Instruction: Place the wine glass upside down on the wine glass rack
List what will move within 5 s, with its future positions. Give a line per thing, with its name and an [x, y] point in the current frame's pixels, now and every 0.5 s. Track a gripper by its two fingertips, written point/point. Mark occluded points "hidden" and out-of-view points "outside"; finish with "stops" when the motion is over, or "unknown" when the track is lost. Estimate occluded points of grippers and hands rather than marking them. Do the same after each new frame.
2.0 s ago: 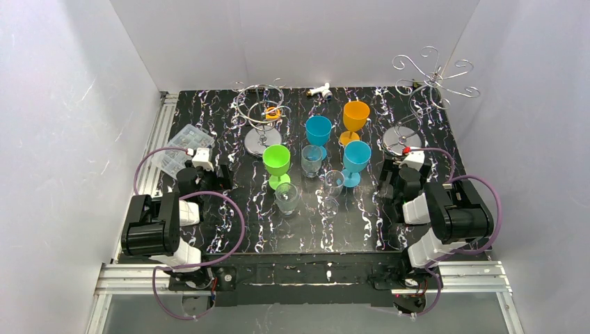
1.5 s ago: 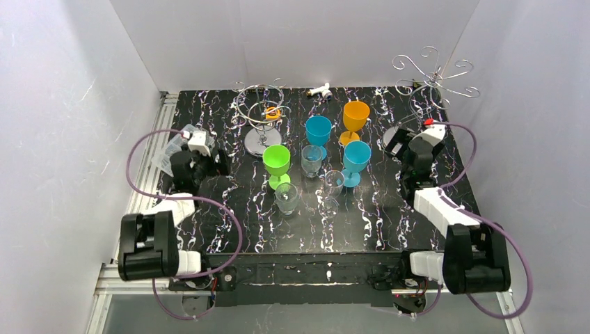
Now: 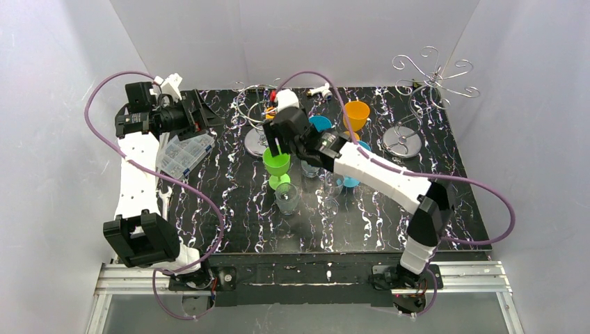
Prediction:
clear ribbed wine glass: [288, 201] [288, 201] [288, 201] [289, 206] [275, 171] [263, 148] [249, 137] [240, 132] [237, 134] [231, 134] [228, 140]
robot's left gripper: [206, 131]/[224, 121] [206, 132]/[224, 123] [205, 134]/[224, 125] [206, 136]/[225, 128] [209, 137]/[227, 131] [221, 141]/[229, 136] [221, 141]/[231, 137] [224, 132]/[228, 131] [225, 131]/[225, 131] [210, 121]/[211, 122] [205, 114]/[206, 116]
robot's right gripper: [273, 142]/[294, 133] [292, 185]/[305, 176] [289, 194]/[298, 188] [295, 196]/[297, 195] [278, 168]/[281, 166] [267, 130]/[271, 128] [252, 128]/[255, 126] [251, 124]/[254, 123] [249, 126]/[252, 124] [235, 146]/[258, 135] [239, 182]/[256, 158]

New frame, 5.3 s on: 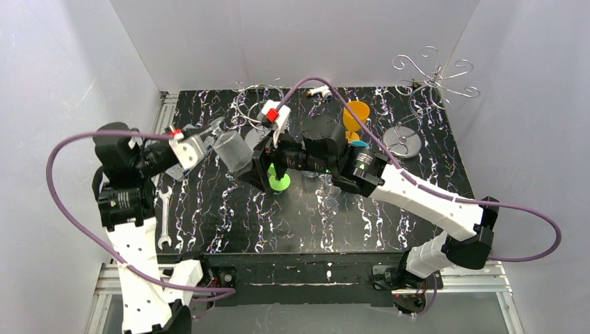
clear ribbed wine glass: [229, 147] [228, 150] [234, 150] [276, 135] [305, 124] [297, 123] [292, 124] [288, 123] [283, 120] stops
robot's left gripper: [211, 127]/[212, 129] [216, 139]/[217, 140] [217, 136]/[217, 138] [205, 107]/[223, 141] [214, 116]/[227, 138] [225, 117]/[235, 134] [227, 117]/[237, 135] stops
robot's right gripper: [238, 174]/[253, 148] [227, 172]/[237, 150] [224, 170]/[232, 154] [272, 149]/[287, 137] [296, 135]/[314, 126] [290, 137]/[307, 127] [285, 135]/[301, 126] [281, 134]/[297, 124] [274, 131]/[290, 122] stops

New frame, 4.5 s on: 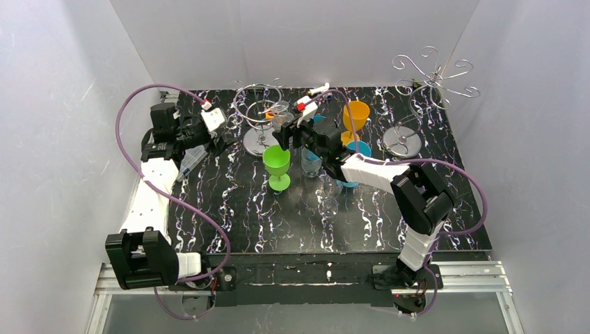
robot's left gripper: [228, 121]/[237, 140] [227, 121]/[237, 140] [227, 121]/[237, 140] [227, 121]/[237, 140] [223, 117]/[236, 137] [209, 106]/[223, 119] [206, 104]/[218, 113] [209, 102]/[221, 111] [220, 104]/[231, 113] [224, 106]/[235, 116] [236, 113]/[245, 124]
robot's right gripper: [274, 132]/[289, 122] [273, 131]/[289, 122] [272, 131]/[289, 121] [270, 130]/[289, 119] [275, 123]/[297, 109] [256, 96]/[280, 84] [247, 102]/[268, 92] [245, 96]/[262, 88] [249, 95]/[259, 91] [253, 89]/[256, 88] [255, 88]/[256, 87]

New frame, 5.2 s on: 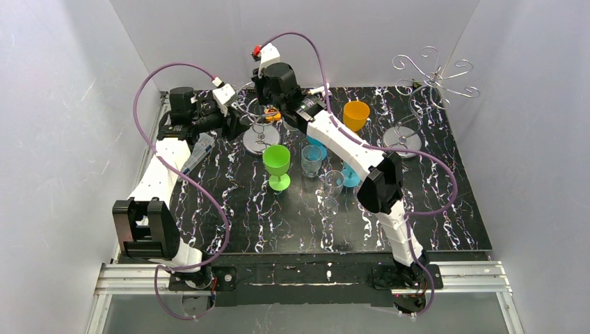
clear ribbed wine glass: [289, 115] [289, 115] [289, 115] [291, 115] [292, 113] [292, 113] [292, 113] [292, 113] [294, 111] [298, 104] [299, 96]
robot's left gripper: [241, 114]/[250, 126] [244, 118]/[255, 132] [205, 90]/[223, 105] [214, 90]/[224, 106] [225, 85]/[228, 96] [230, 90]/[231, 95] [230, 92]/[231, 94] [226, 91]/[230, 106] [229, 91]/[230, 92] [231, 99]/[231, 101] [241, 108]/[241, 109]
robot's right gripper: [256, 87]/[257, 87] [257, 101]/[267, 97] [252, 96]/[266, 90] [257, 110]/[270, 107] [272, 113]/[283, 115] [264, 112]/[273, 115] [267, 108]/[273, 110] [269, 107]/[274, 108] [272, 105]/[276, 106] [280, 100]/[284, 101] [291, 96]/[294, 97]

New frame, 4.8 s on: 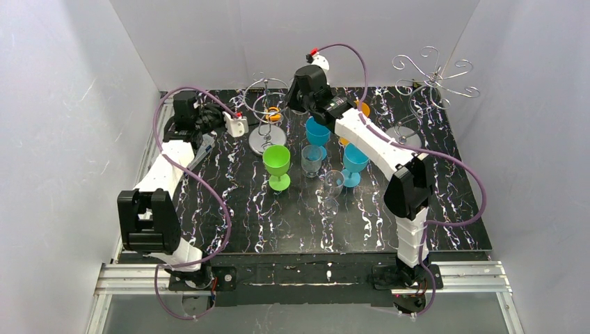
clear ribbed wine glass: [312, 162] [312, 162] [312, 162] [312, 162] [312, 162] [312, 162] [312, 162] [312, 162] [309, 160] [303, 153] [297, 146]
robot's left gripper: [235, 105]/[236, 107] [244, 113]/[244, 114] [250, 121]/[251, 129] [236, 108]/[245, 132] [194, 101]/[217, 122] [184, 114]/[211, 124] [184, 119]/[212, 125] [185, 120]/[212, 127] [189, 125]/[216, 130] [194, 126]/[220, 131] [200, 127]/[224, 130]
robot's right gripper: [287, 97]/[290, 98] [292, 95]/[295, 96] [291, 96]/[295, 96] [288, 98]/[301, 100] [298, 111]/[314, 111] [305, 148]/[313, 146] [305, 159]/[313, 156] [304, 161]/[310, 159] [309, 165]/[309, 165] [305, 148]/[305, 148] [308, 142]/[308, 142]

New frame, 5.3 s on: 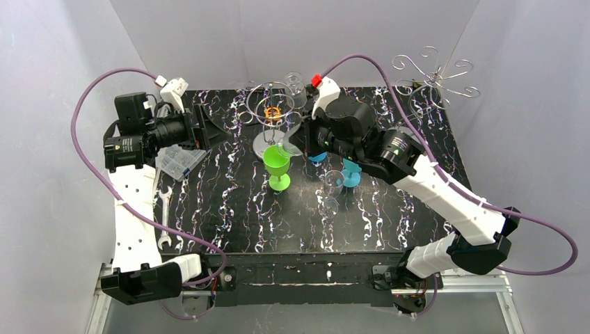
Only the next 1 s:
clear ribbed wine glass: [293, 142] [266, 142] [239, 141]
robot's left gripper: [212, 134]/[230, 135] [220, 145]/[234, 141] [224, 140]/[230, 137]
robot's right gripper: [291, 138]/[291, 138] [252, 133]/[252, 133] [239, 139]/[239, 139]

